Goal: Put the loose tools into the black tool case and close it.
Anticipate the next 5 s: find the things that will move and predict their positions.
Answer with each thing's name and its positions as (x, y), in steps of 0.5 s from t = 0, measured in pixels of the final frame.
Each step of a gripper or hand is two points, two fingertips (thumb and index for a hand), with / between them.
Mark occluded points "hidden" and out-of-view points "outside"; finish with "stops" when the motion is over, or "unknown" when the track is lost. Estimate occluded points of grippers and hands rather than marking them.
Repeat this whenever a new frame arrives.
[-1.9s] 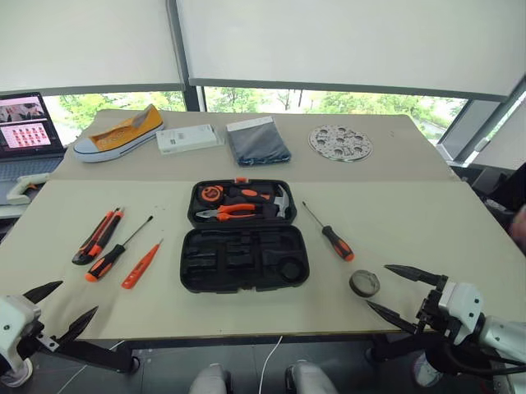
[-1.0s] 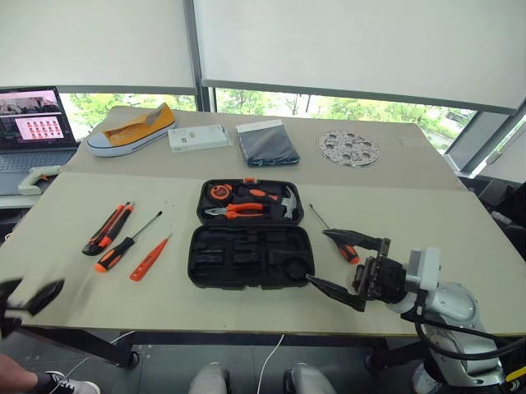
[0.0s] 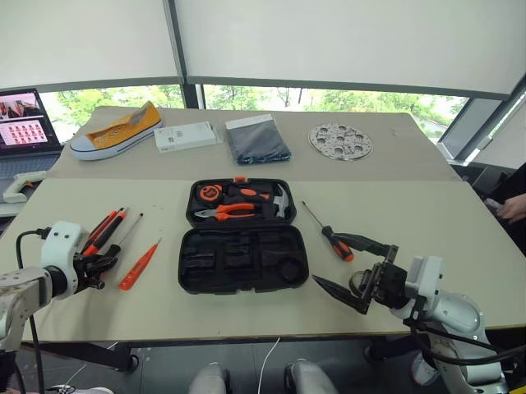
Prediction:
black and orange screwdriver: (113, 250) (195, 229) (231, 225) (231, 231) (233, 234) (234, 235) (235, 235) (235, 235) stops
black and orange screwdriver: (331, 235) (334, 235) (335, 235) (337, 235) (339, 236) (339, 236) (339, 236) (337, 234) (333, 233) (336, 234) (355, 220)
orange voltage tester pen: (139, 266) (142, 264) (143, 264) (146, 262) (150, 261) hidden hidden (150, 261) hidden hidden (141, 264)
orange and black utility knife: (99, 236) hidden hidden hidden (107, 230) (108, 230) (110, 231) (108, 232) (105, 234) stops
left gripper: (111, 255)/(118, 259) (196, 231)/(200, 237) (233, 224)/(234, 230) (233, 229)/(234, 235) (234, 232)/(235, 238) (234, 228)/(237, 236) (234, 224)/(239, 235) (212, 210)/(222, 235) (204, 230)/(214, 266) (204, 232)/(216, 269) (207, 235)/(220, 273)
right gripper: (330, 235)/(311, 274) (358, 219)/(334, 257) (371, 218)/(345, 255) (371, 220)/(345, 258) (372, 221)/(346, 259) (381, 224)/(353, 259) (389, 226)/(360, 258) (403, 236)/(371, 258) (384, 229)/(356, 248) (354, 236)/(336, 246) (362, 228)/(353, 233)
human hand on the left: (499, 209)/(498, 215) outside outside outside (505, 209)/(499, 211) (506, 209)/(499, 210) (506, 208)/(499, 209) (504, 205)/(496, 207) (498, 199)/(490, 203) stops
human hand on the right: outside (514, 177)/(510, 173) (515, 173)/(511, 169) outside outside outside outside outside (519, 170)/(515, 170) outside (520, 168)/(516, 168)

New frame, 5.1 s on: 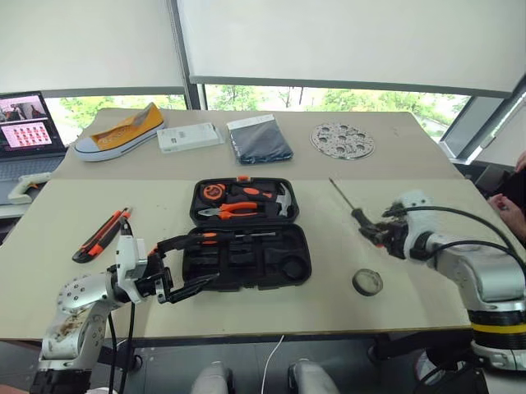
black and orange screwdriver: (360, 217) (268, 235) (266, 239) (261, 242) (263, 243) stops
orange voltage tester pen: (141, 264) (141, 265) (145, 263) (141, 265) (144, 264) (145, 265) (141, 267) (142, 266) (142, 257) (175, 241) (224, 252)
left gripper: (207, 236)/(220, 274) (148, 245)/(172, 275) (159, 247)/(178, 282) (162, 245)/(179, 278) (164, 246)/(181, 279) (118, 250)/(143, 276) (81, 265)/(110, 279) (112, 261)/(135, 270) (140, 253)/(149, 257) (170, 237)/(176, 245) (214, 248)/(216, 257)
right gripper: (366, 225)/(358, 230) (266, 230)/(265, 236) (263, 235)/(263, 241) (265, 215)/(265, 231) (256, 234)/(256, 240) (280, 220)/(276, 235) (309, 224)/(301, 255) (310, 221)/(304, 263) (316, 219)/(309, 265) (337, 218)/(327, 263) (346, 223)/(336, 266)

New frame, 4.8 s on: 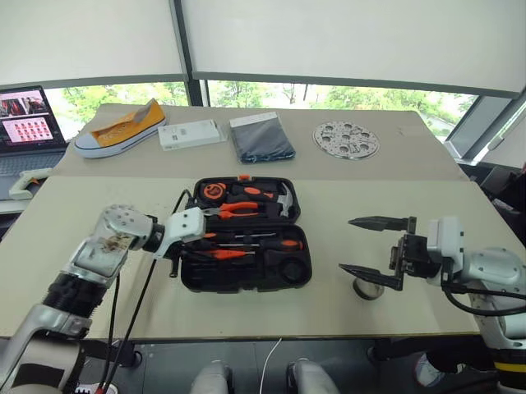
orange and black utility knife: hidden hidden hidden hidden (108, 230) (105, 232) (107, 232) (108, 231) (107, 229) (146, 235) (222, 268)
left gripper: (212, 249)/(215, 259) (217, 246)/(219, 255) (221, 246)/(223, 252) (226, 245)/(228, 249) (236, 243)/(237, 247) (235, 243)/(235, 247) (88, 241)/(123, 251) (74, 240)/(108, 246) (93, 230)/(115, 234) (149, 229)/(157, 240) (220, 259)/(224, 282)
right gripper: (348, 222)/(338, 265) (344, 224)/(334, 267) (343, 226)/(332, 268) (342, 227)/(330, 269) (342, 230)/(330, 271) (341, 227)/(328, 268) (330, 218)/(316, 260) (323, 223)/(310, 267) (322, 227)/(308, 271) (342, 230)/(329, 274) (360, 245)/(350, 288)

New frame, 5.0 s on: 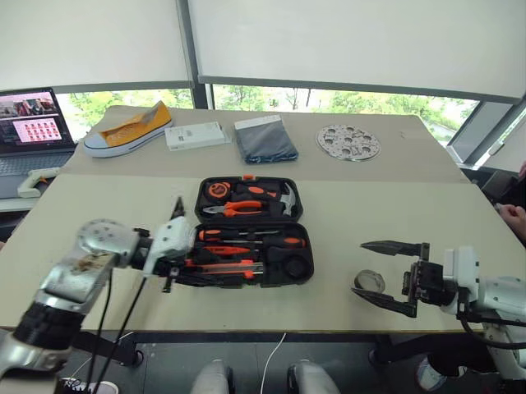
orange and black utility knife: (222, 268) (239, 266) (242, 271) (242, 273) (243, 273) (240, 274) (238, 273) (242, 275) stops
roll of black tape: (370, 283) (372, 284) (371, 283) (372, 284) (372, 285) (368, 282) (366, 280) (370, 285) (362, 279) (325, 274) (300, 270)
left gripper: (220, 259)/(224, 282) (237, 259)/(242, 277) (241, 266)/(249, 283) (249, 262)/(251, 267) (254, 264)/(255, 269) (239, 259)/(241, 280) (214, 254)/(218, 297) (219, 255)/(223, 301) (220, 256)/(224, 304) (208, 257)/(216, 300) (183, 242)/(195, 277)
right gripper: (360, 245)/(350, 288) (358, 249)/(345, 291) (358, 244)/(344, 285) (353, 238)/(338, 277) (369, 242)/(350, 276) (397, 263)/(374, 296) (396, 273)/(376, 308) (379, 282)/(367, 301) (359, 280)/(353, 287) (322, 274)/(318, 283) (304, 257)/(302, 275)

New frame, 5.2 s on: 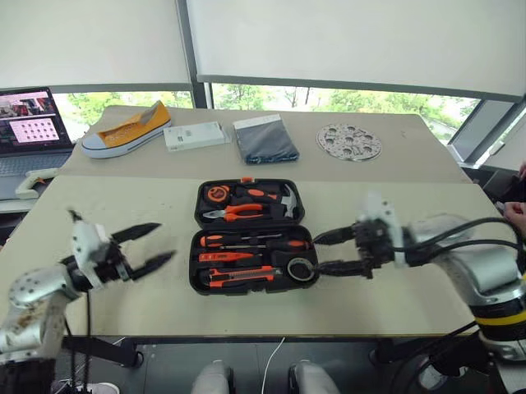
black tool case: (252, 237) (247, 237) (259, 245) (262, 247) (259, 245) (260, 243) (260, 224) (263, 249) (278, 258) (272, 256) (267, 249)
black and orange screwdriver: (237, 239) (232, 240) (243, 245) (247, 247) (243, 246) (244, 244) (244, 233) (246, 237) hidden hidden hidden
black and orange screwdriver: (271, 245) (267, 245) (278, 255) (281, 259) (278, 258) (278, 254) (278, 243) (279, 248) hidden hidden hidden
orange and black utility knife: (242, 277) (237, 277) (245, 285) (247, 287) (244, 287) (245, 283) (246, 271) (246, 273) hidden hidden hidden
roll of black tape: (301, 269) (297, 269) (307, 283) (310, 288) (307, 286) (307, 282) (307, 269) (307, 275) hidden hidden hidden
left gripper: (162, 224)/(176, 251) (179, 220)/(182, 222) (204, 229)/(205, 233) (211, 225)/(213, 228) (214, 213)/(214, 218) (221, 209)/(221, 213) (203, 194)/(206, 200) (189, 224)/(196, 231) (164, 221)/(176, 233) (221, 221)/(222, 226) (210, 238)/(210, 243)
right gripper: (312, 240)/(311, 268) (305, 223)/(303, 227) (311, 234)/(311, 239) (321, 236)/(321, 242) (312, 216)/(312, 221) (306, 214)/(306, 219) (313, 199)/(313, 204) (331, 226)/(326, 233) (369, 261)/(365, 264) (328, 287)/(326, 291) (319, 254)/(317, 258)
human hand on the left: (510, 203)/(504, 209) (505, 197)/(498, 204) (511, 203)/(505, 209) (512, 203)/(507, 210) (507, 199)/(501, 206) (507, 198)/(501, 205) (505, 195)/(500, 203) (504, 196)/(497, 203) (505, 201)/(500, 208) (498, 197)/(492, 204) (496, 196)/(490, 203)

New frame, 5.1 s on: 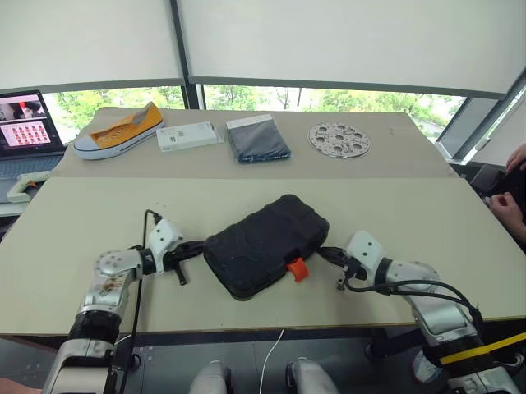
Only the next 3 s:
left gripper: (208, 241)/(208, 246) (252, 224)/(253, 229) (280, 237)/(280, 240) (278, 237)/(278, 240) (277, 239)/(277, 242) (276, 242)/(276, 245) (277, 244)/(277, 247)
right gripper: (317, 248)/(316, 251) (333, 258)/(331, 261) (314, 268)/(312, 271) (298, 276)/(296, 279) (287, 271)/(286, 274) (288, 257)/(286, 260) (293, 252)/(292, 255)
human hand on the left: (496, 196)/(490, 203) (508, 204)/(502, 210) (504, 201)/(498, 207) (499, 207)/(497, 213) (490, 213)/(493, 221) outside outside
human hand on the right: (512, 167)/(506, 170) (523, 177)/(519, 178) (513, 181)/(507, 180) (507, 193)/(501, 187) outside outside outside

